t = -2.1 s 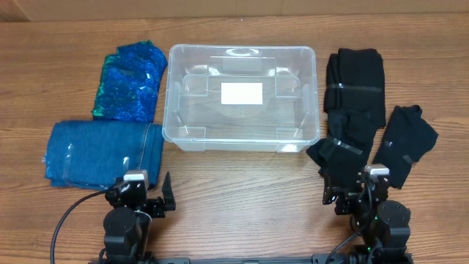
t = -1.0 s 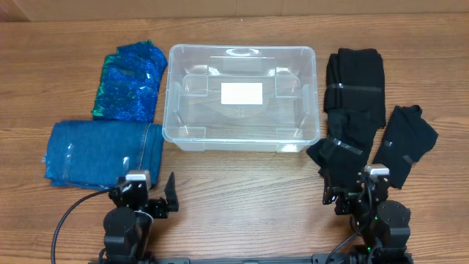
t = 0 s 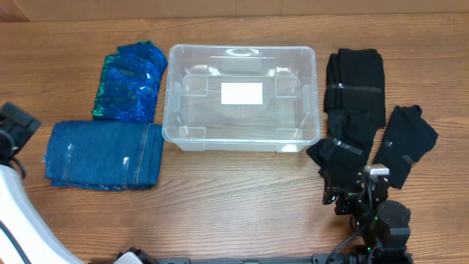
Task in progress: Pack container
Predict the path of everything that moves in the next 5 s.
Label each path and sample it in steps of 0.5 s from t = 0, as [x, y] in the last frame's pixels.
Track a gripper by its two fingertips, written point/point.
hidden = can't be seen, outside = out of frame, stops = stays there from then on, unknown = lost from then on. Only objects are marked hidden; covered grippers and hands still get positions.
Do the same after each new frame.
folded blue jeans: [103, 155] [104, 155] [103, 145] [187, 71] [260, 100] [251, 107] stops
blue sequin garment: [130, 82] [130, 82] [133, 81] [133, 82] [133, 82] [133, 82] [138, 81] [142, 85] [219, 74] [219, 92] [216, 93]
left gripper: [9, 104]/[38, 122] [42, 129]/[60, 143] [52, 123]/[60, 131] [142, 43]/[143, 64] [230, 69]/[218, 95] [90, 51]/[103, 70] [116, 70]/[126, 86] [123, 67]/[126, 76] [208, 39]/[214, 60] [204, 61]/[209, 78] [190, 39]/[197, 67]

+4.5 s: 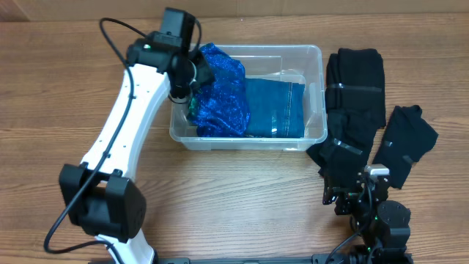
small black garment: [344, 149] [344, 149] [344, 149] [344, 149] [343, 142] [334, 90] [270, 92] stops
small black garment: [404, 145] [404, 145] [404, 145] [404, 145] [404, 145] [404, 145] [404, 145] [404, 145] [375, 131] [280, 85] [275, 96]
left gripper: [204, 62]/[210, 79] [191, 41]/[197, 67] [177, 19]/[185, 56] [141, 39]/[150, 74] [133, 43]/[144, 78] stops
right gripper: [326, 175]/[366, 173] [322, 171]/[362, 167] [319, 168]/[358, 161] [343, 137]/[362, 116] [359, 131]/[369, 119] [340, 110]/[344, 98] [278, 95]/[282, 84] [440, 161]/[429, 129] [383, 141]/[388, 131] [296, 97]/[297, 84] [292, 92]/[293, 78]

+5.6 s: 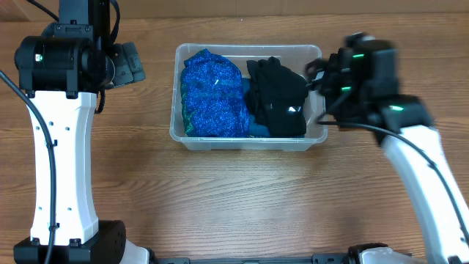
large folded black garment: [355, 88] [355, 88] [332, 77] [289, 76] [264, 93] stops
left gripper: [133, 43]/[144, 78] [133, 43]/[144, 78] [133, 43]/[144, 78] [133, 43]/[144, 78] [133, 43]/[144, 78] [133, 43]/[144, 78] [133, 43]/[144, 78] [133, 43]/[144, 78] [133, 43]/[144, 78] [133, 43]/[144, 78] [129, 65]/[149, 94]
right gripper: [309, 88]/[309, 67] [378, 101]/[383, 82] [352, 99]/[353, 84] [310, 95]/[313, 79] [273, 100]/[277, 85] [273, 113]/[275, 90] [327, 113]/[368, 96] [344, 133]/[392, 130] [340, 154]/[380, 159] [334, 158]/[371, 164] [334, 158]/[371, 164]

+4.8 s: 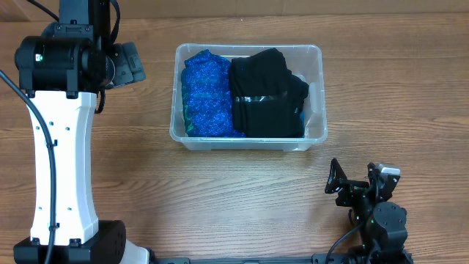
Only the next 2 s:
left gripper: [133, 43]/[144, 78] [122, 99]/[157, 118] [115, 144]/[169, 151] [123, 151]/[172, 158] [131, 159]/[175, 165]

